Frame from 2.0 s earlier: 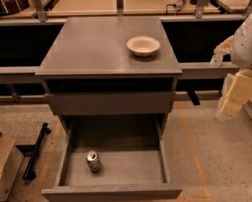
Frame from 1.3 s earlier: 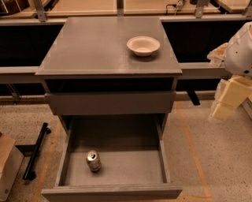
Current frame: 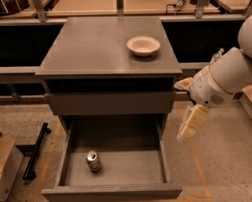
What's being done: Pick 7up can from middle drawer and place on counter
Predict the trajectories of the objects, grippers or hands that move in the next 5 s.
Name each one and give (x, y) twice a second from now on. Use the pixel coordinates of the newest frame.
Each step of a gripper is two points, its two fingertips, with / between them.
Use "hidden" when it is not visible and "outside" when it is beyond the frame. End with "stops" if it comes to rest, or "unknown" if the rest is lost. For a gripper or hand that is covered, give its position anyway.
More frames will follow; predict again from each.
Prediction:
robot gripper: (180, 140)/(175, 86) (163, 151)/(160, 102) (148, 159)/(146, 116) (139, 161)/(140, 120) (133, 163)/(136, 123) (128, 165)/(132, 126) (123, 165)/(128, 127) (116, 166)/(124, 129) (112, 166)/(120, 130) (109, 167)/(116, 132) (106, 168)/(113, 134)

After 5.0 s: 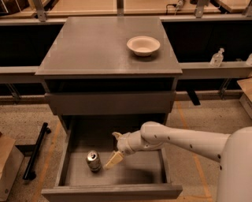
7up can: (94, 161) (94, 161) (94, 161) (91, 160) (91, 159) (98, 155) (109, 148) (123, 135) (133, 110) (137, 94) (139, 86)
robot gripper: (106, 168)/(113, 134) (99, 170)/(106, 137) (92, 173)/(97, 141) (85, 171)/(87, 146) (82, 169)/(83, 149) (89, 161)/(90, 146) (100, 151)/(102, 138) (113, 137)/(115, 124) (122, 112)/(124, 99) (125, 95)/(127, 82) (126, 87)/(129, 73)

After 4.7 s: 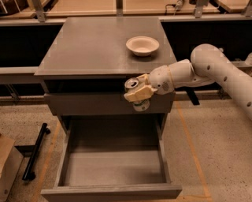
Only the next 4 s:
7up can: (137, 95) (140, 82) (141, 60) (139, 40) (137, 31) (134, 33) (127, 43) (118, 54) (106, 60)
robot gripper: (125, 96)/(127, 83) (127, 83)/(129, 69) (127, 60)/(130, 47) (126, 39)/(130, 26) (124, 28)/(130, 17) (122, 28)/(128, 19) (114, 39)/(131, 26) (107, 50)/(135, 32) (107, 54)/(137, 36)

